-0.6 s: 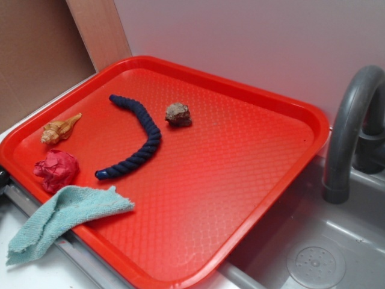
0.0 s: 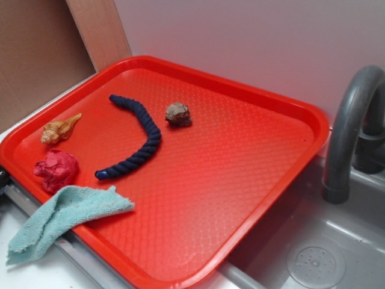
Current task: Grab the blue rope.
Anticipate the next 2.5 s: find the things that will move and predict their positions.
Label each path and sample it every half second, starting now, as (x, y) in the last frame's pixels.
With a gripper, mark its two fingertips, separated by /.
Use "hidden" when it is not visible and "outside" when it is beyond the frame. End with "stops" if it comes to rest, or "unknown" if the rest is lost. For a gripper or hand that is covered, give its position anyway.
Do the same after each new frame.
robot's right gripper: outside outside (53, 52)/(81, 56) (111, 106)/(139, 113) (131, 141)/(156, 153) (136, 144)/(149, 152)

